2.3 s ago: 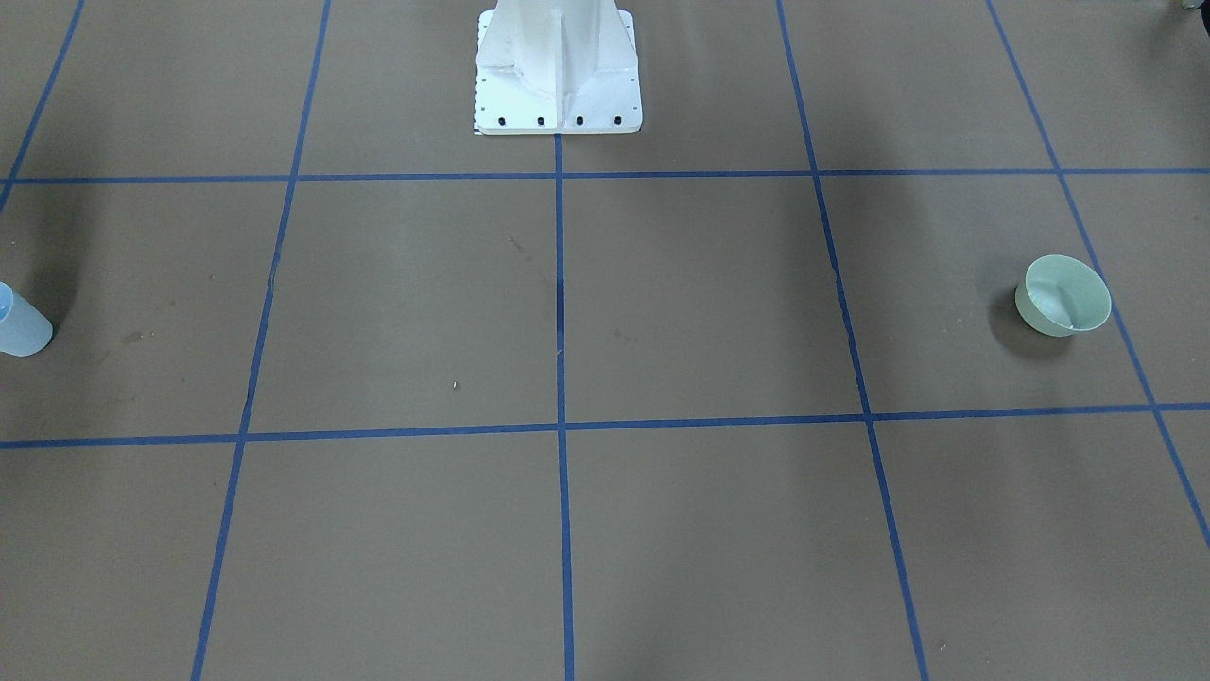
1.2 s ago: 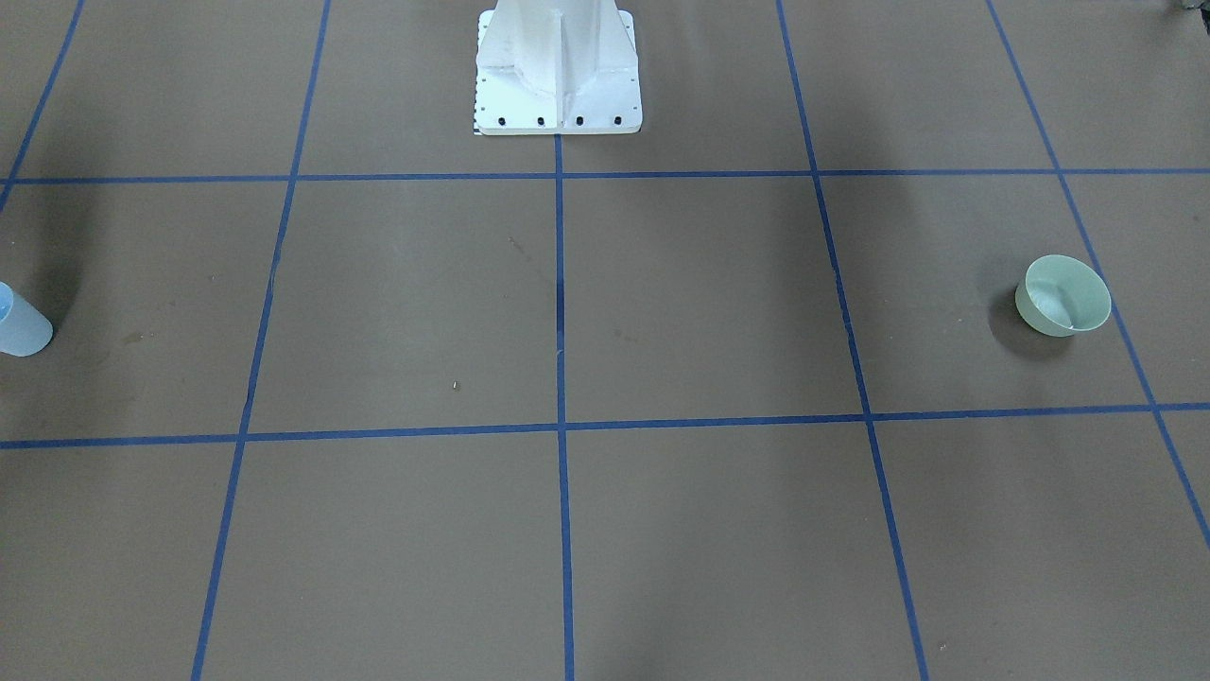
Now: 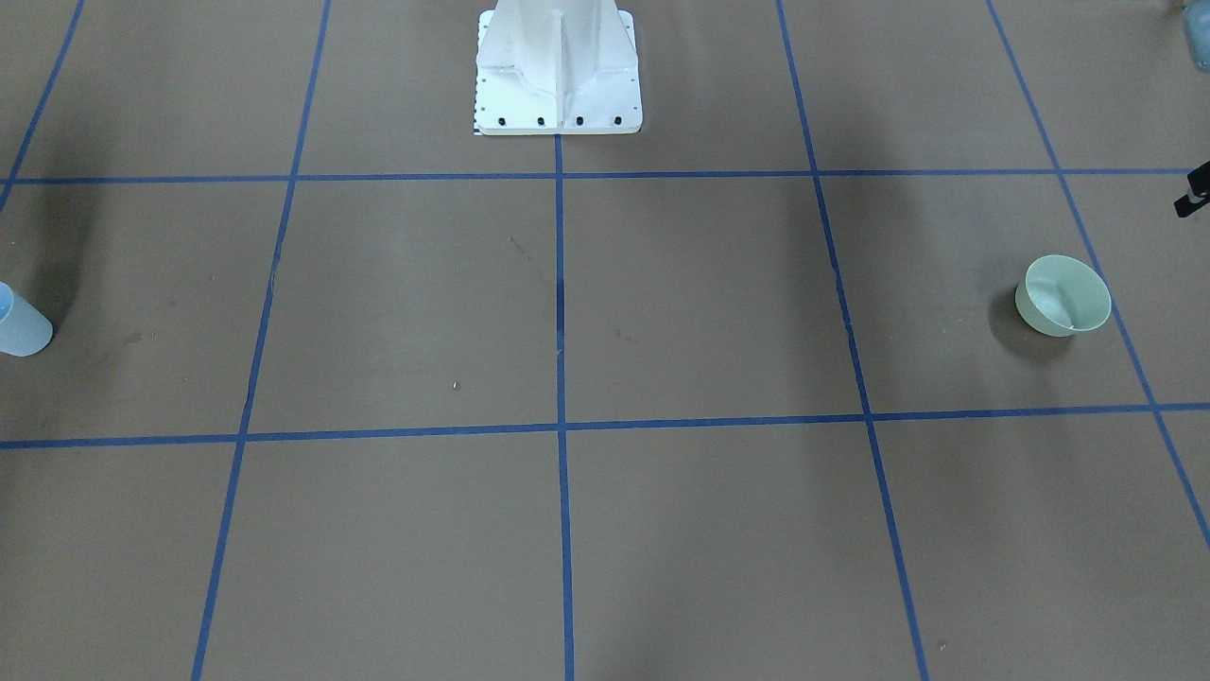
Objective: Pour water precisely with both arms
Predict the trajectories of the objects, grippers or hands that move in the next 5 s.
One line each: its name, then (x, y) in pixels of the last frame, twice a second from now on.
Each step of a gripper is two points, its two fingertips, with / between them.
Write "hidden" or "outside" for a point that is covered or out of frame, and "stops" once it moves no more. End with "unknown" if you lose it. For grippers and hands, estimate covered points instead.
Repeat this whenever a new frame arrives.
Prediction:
pale green bowl: (1063, 295) (1063, 295) (1063, 295) (1063, 295) (1047, 297) (1001, 299) (833, 282) (616, 270) (573, 279) (546, 289) (550, 296)
robot's left gripper: outside/(1182, 212) (1187, 273)/(1125, 268) (1151, 293)/(1093, 290) (1127, 307)/(1074, 301) (1093, 312)/(1083, 311) (1034, 309)/(1032, 308) (841, 284)/(839, 284) (652, 269)/(650, 269) (593, 283)/(590, 283) (588, 287)/(586, 288) (590, 296)/(588, 297)

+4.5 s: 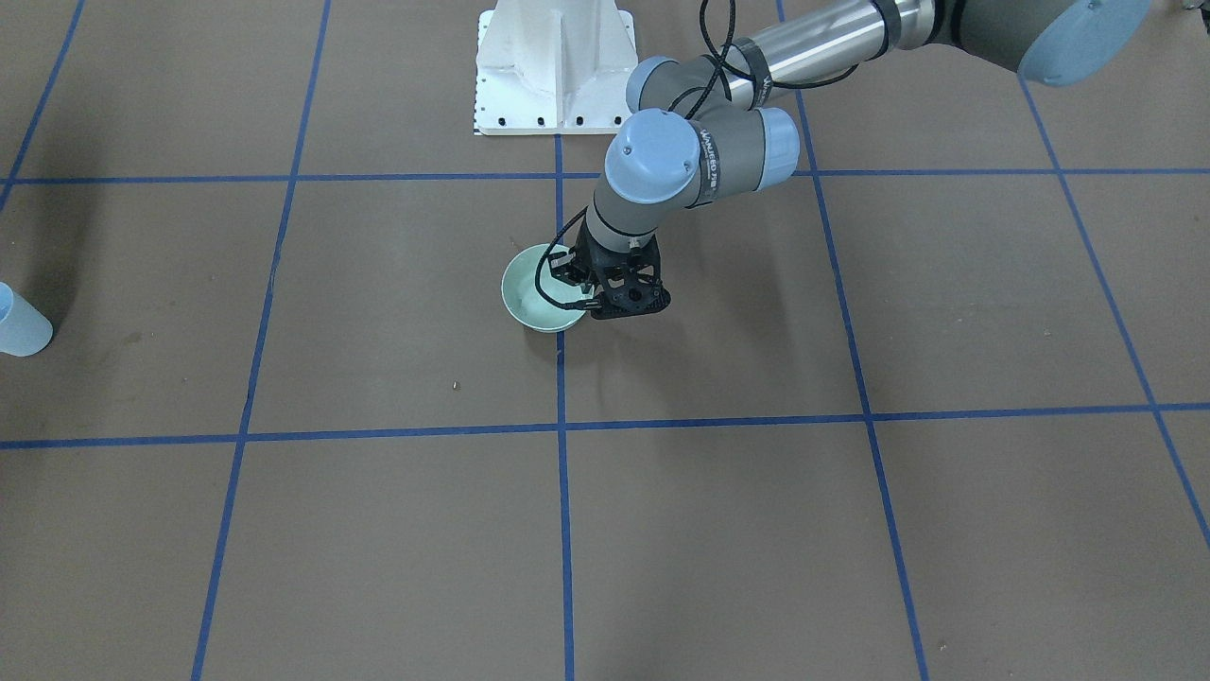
robot's left gripper: (588, 287)/(586, 287) (590, 296)/(588, 297) (608, 293)/(566, 296) (631, 259)/(564, 260) (651, 261)/(583, 264) (664, 268)/(597, 273) (668, 268)/(601, 274) (678, 270)/(612, 278) (686, 273)/(621, 280) stops

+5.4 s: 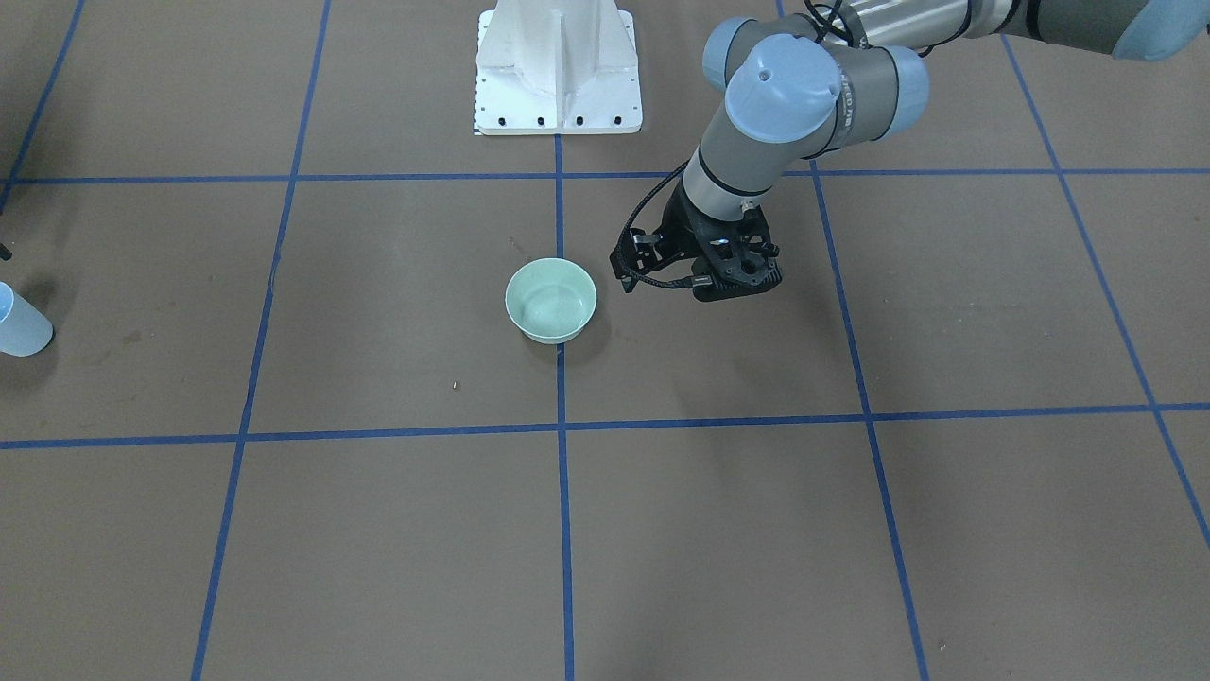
robot's left gripper: (693, 276)/(629, 285) (696, 275)/(631, 284) (699, 273)/(634, 281) (701, 272)/(636, 281) (703, 272)/(638, 281) (706, 272)/(641, 282) (709, 274)/(645, 283) stops
robot's right gripper: outside outside (5, 275)/outside (9, 285)/outside (18, 294)/outside (30, 300)/outside (30, 302)/outside (27, 306)/outside (26, 307)/outside (24, 307)/outside (20, 315)/outside

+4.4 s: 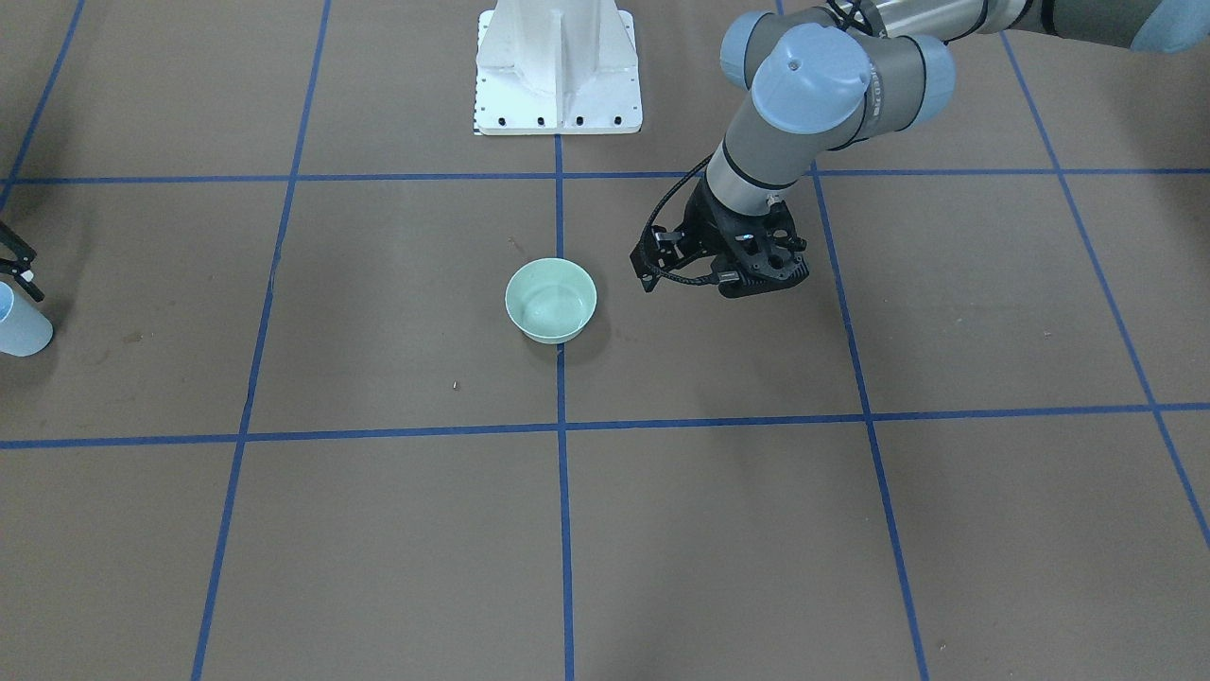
light blue cup: (11, 318) (15, 319) (34, 325) (82, 340) (199, 332) (339, 311) (446, 255) (495, 238) (508, 250) (508, 262) (502, 264)
robot's left gripper: (713, 274)/(649, 284) (716, 269)/(651, 280) (716, 264)/(651, 274) (748, 275)/(680, 281) (798, 297)/(728, 296) (843, 316)/(771, 312) (864, 321)/(792, 317) (875, 323)/(804, 319) (884, 323)/(813, 319) stops
robot's right gripper: (25, 307)/outside (21, 314)/outside (33, 316)/outside (82, 332)/(26, 365) (207, 335)/(155, 372) (363, 306)/(313, 339) (473, 247)/(428, 275) (509, 234)/(468, 258) (520, 249)/(486, 275) (509, 249)/(480, 276) (505, 254)/(481, 282)

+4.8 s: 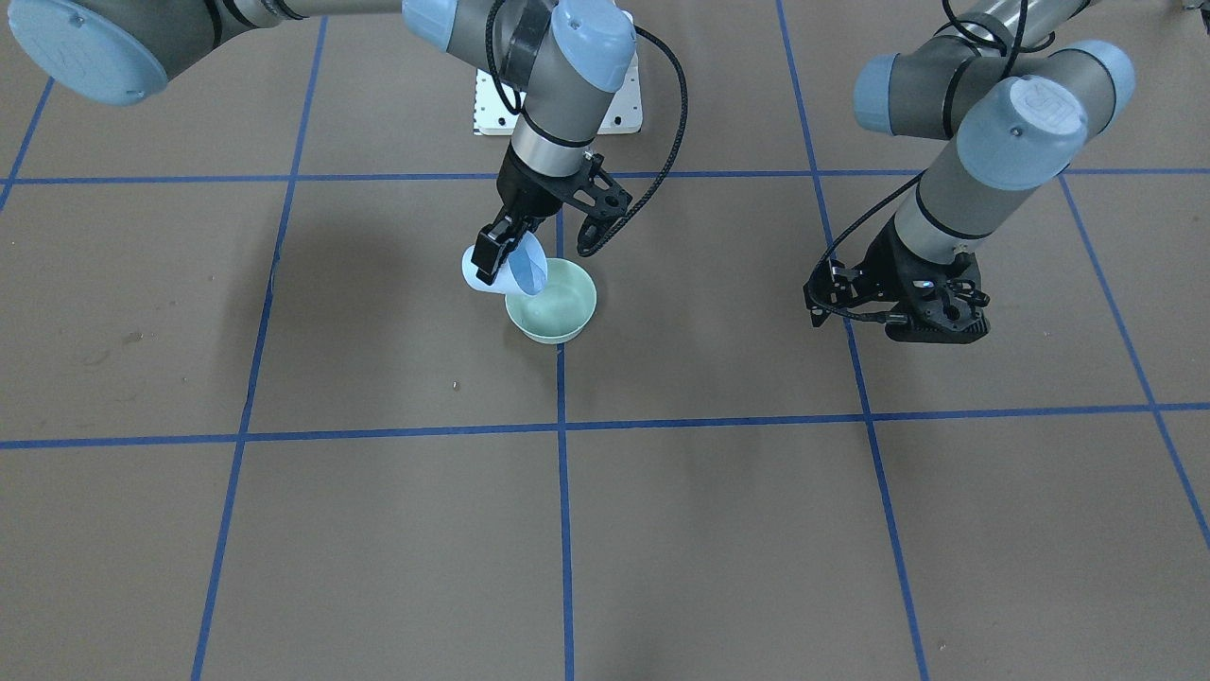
light blue cup: (505, 265) (499, 262) (494, 259) (490, 255) (485, 252) (472, 246) (459, 240) (395, 250) (271, 279) (172, 297) (102, 304)
robot's right gripper: (509, 254)/(483, 281) (500, 252)/(478, 280) (493, 249)/(476, 276) (489, 245)/(476, 271) (486, 244)/(475, 269) (495, 249)/(479, 271) (480, 234)/(449, 252) (438, 245)/(392, 262) (324, 278)/(269, 297) (191, 301)/(136, 324) (129, 305)/(73, 328)

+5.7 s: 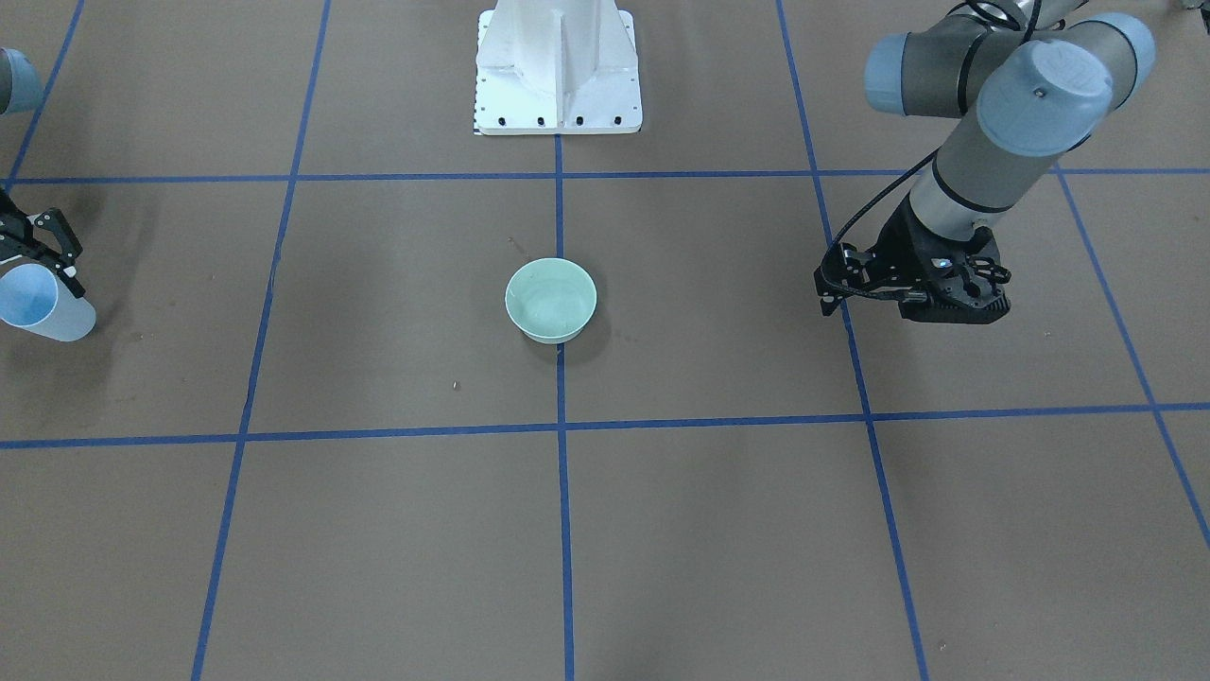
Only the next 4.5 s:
robot's left gripper: (900, 312)/(828, 309) (900, 312)/(828, 308) (900, 311)/(828, 308) (900, 311)/(828, 307) (900, 310)/(827, 307) (900, 309)/(827, 305) (901, 309)/(829, 305) (900, 309)/(828, 305) (903, 308)/(831, 305) (845, 294)/(775, 293)
robot's right gripper: (65, 302)/(9, 324) (51, 305)/outside (49, 306)/outside (49, 307)/outside (49, 307)/outside (54, 297)/outside (36, 277)/outside (10, 235)/outside outside outside

